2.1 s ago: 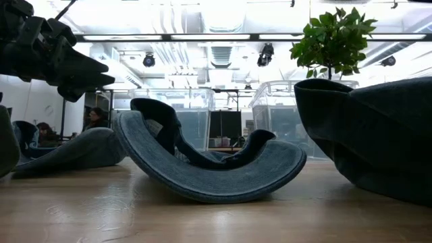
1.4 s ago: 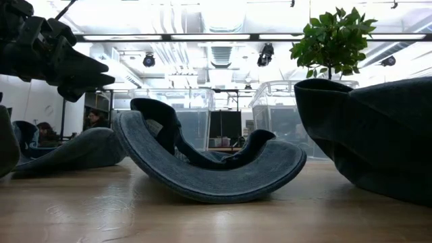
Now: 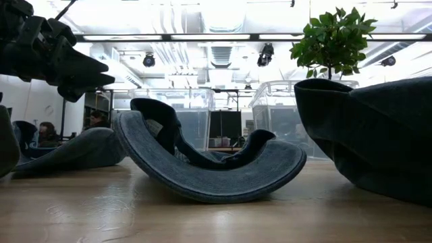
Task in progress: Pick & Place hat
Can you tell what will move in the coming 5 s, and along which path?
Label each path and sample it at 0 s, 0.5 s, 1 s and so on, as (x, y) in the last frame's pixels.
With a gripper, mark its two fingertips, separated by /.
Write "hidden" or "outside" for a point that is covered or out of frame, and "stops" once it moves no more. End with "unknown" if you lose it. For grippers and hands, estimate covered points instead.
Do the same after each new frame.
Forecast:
grey-blue denim cap: hidden hidden (304, 35) (296, 64) (297, 86) (300, 113) (300, 136) (300, 144) stops
robot's left gripper: (110, 85)/(106, 76) (110, 85)/(106, 76) (110, 85)/(106, 76) (110, 85)/(106, 76) (110, 85)/(106, 76) (110, 84)/(105, 77) (110, 84)/(105, 77) (108, 82)/(101, 74) (109, 51)/(98, 41) (105, 16)/outside outside
robot's right gripper: outside (336, 2)/(337, 2) (325, 24)/(325, 25) (316, 55)/(317, 55) (321, 77)/(321, 77) (324, 81)/(325, 82) (319, 78)/(326, 81) (313, 37)/(317, 41) (343, 28)/(344, 32) (340, 30)/(341, 36) (340, 30)/(341, 35)

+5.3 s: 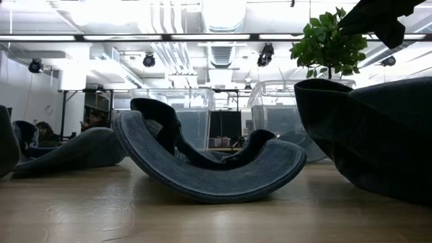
blue denim cap: (66, 150) (66, 150) (66, 150) (66, 150) (66, 150) (66, 150) (66, 150) (65, 150) (61, 152) (54, 153) (54, 153)

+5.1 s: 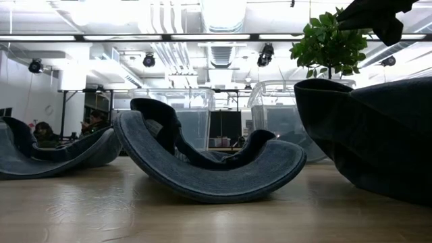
dark olive cap: hidden hidden hidden hidden hidden (228, 8) (235, 9) (245, 10) stops
robot's right gripper: (337, 22)/(338, 28) (337, 22)/(338, 28) (337, 21)/(338, 28) (337, 22)/(338, 28) (337, 21)/(338, 28) outside outside outside outside outside outside

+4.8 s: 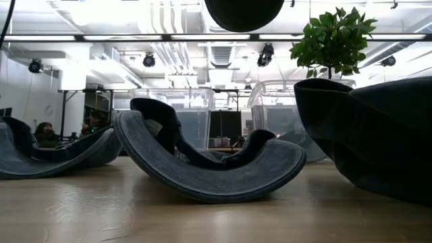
dark olive cap: (244, 7) (248, 8) (252, 8) (252, 9) (250, 10) (248, 11) (250, 11) (262, 9) (282, 5) (282, 0) hidden
robot's left gripper: outside outside outside outside outside outside outside (197, 4)/outside outside outside (147, 7)/outside

